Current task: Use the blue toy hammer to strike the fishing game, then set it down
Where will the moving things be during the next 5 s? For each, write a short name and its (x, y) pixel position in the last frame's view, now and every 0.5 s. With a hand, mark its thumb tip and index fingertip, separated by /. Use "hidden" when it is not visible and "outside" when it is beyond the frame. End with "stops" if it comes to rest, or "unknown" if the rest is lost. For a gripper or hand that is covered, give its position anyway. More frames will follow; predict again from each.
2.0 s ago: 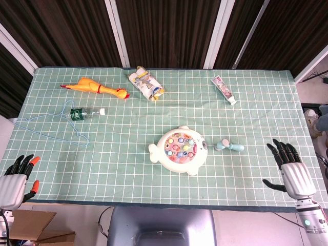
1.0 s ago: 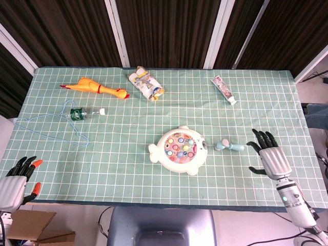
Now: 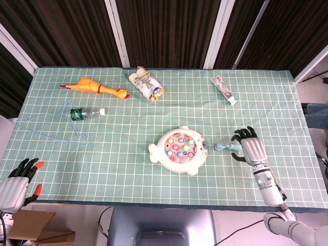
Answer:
blue toy hammer: (228, 146) (228, 146) (228, 145) (228, 145) (228, 146) (228, 147) (223, 147) (211, 146) (199, 143) stops
right robot hand: (232, 153)/(232, 140) (229, 151)/(231, 140) (228, 149)/(230, 141) (228, 149)/(230, 142) (228, 151)/(230, 143) (227, 152)/(229, 145) (223, 152)/(225, 145) (211, 151)/(212, 144) (201, 148)/(201, 141) stops

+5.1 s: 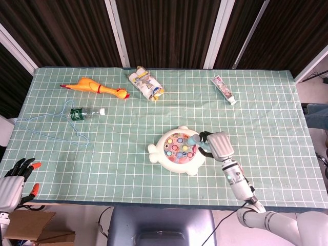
blue toy hammer: (199, 142) (194, 146) (193, 148) (191, 149) (189, 151) (190, 151) (201, 150) (218, 150) (225, 154) stops
right robot hand: (199, 148)/(200, 140) (195, 151)/(195, 143) (194, 153)/(194, 144) (192, 154)/(192, 145) (191, 157)/(190, 147) (193, 157)/(191, 147) (203, 155)/(202, 144) (220, 156)/(219, 145) (227, 159)/(225, 148) (227, 160)/(226, 149) (229, 161)/(227, 149)

